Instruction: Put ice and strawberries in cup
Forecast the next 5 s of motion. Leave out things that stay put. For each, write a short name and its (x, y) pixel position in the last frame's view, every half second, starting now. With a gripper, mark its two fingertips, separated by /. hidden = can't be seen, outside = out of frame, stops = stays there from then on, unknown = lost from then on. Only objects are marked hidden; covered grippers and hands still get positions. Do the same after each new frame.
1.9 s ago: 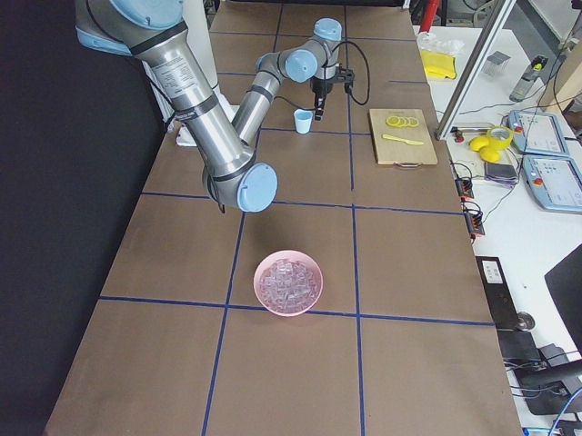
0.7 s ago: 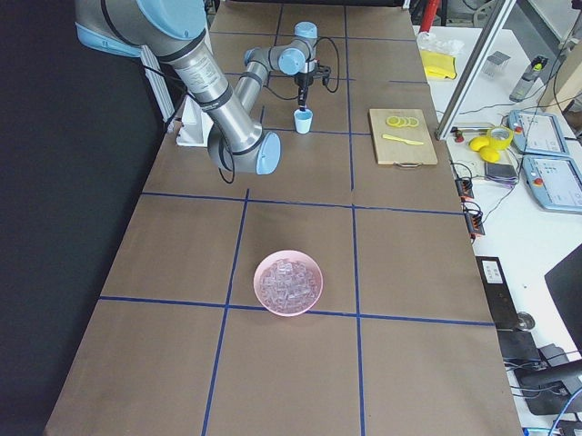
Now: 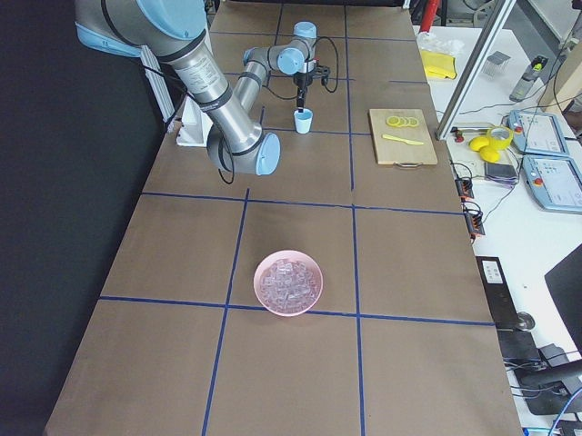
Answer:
robot's left gripper: outside outside/(332, 6) (333, 17)/(332, 24) (323, 38)/(324, 46) (316, 52)/(317, 61) (312, 57)/(313, 66) stops
robot's right gripper: (302, 103)/(300, 111) (308, 94)/(305, 108) (320, 110)/(321, 127) (325, 133)/(328, 152) (325, 156)/(329, 178) stops

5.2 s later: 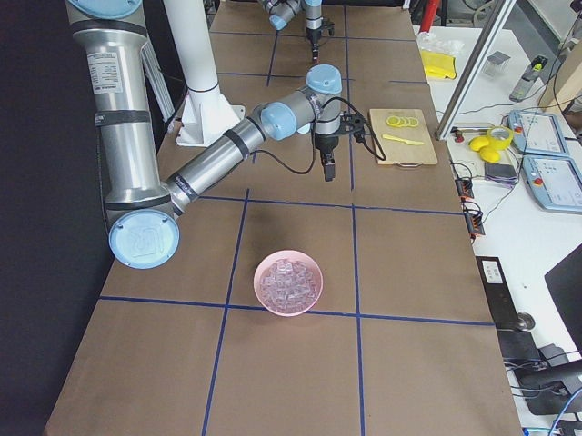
small red strawberry: (316, 61) (313, 66) (310, 70) (307, 75) (303, 96) (303, 104) (303, 111) hidden hidden hidden hidden
robot's left gripper: (313, 60)/(313, 64) (318, 50)/(318, 53) (319, 47)/(321, 51) (305, 74)/(306, 78) (301, 95)/(302, 99) (301, 108)/(302, 112) (299, 106)/(301, 114) (306, 84)/(308, 96) (319, 52)/(319, 64) (330, 24)/(329, 34) outside/(332, 8)
robot's right gripper: (324, 158)/(329, 180) (323, 158)/(328, 179) (321, 168)/(327, 190) (315, 196)/(321, 220) (311, 206)/(317, 231) (311, 206)/(317, 232) (311, 207)/(317, 233) (312, 220)/(318, 248) (315, 245)/(319, 275) (320, 270)/(323, 304) (320, 273)/(322, 306)

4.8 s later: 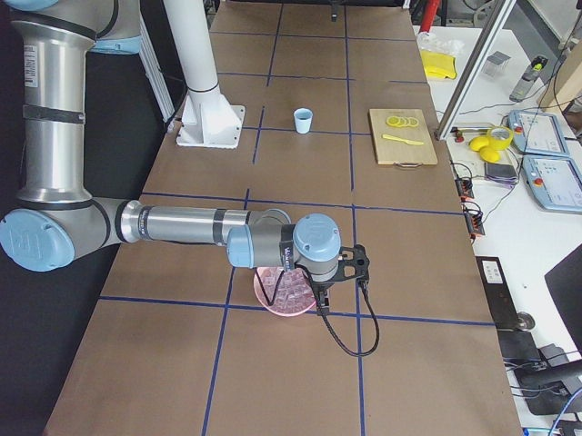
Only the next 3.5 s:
robot's left gripper: (334, 6)/(332, 16) outside outside outside outside stops

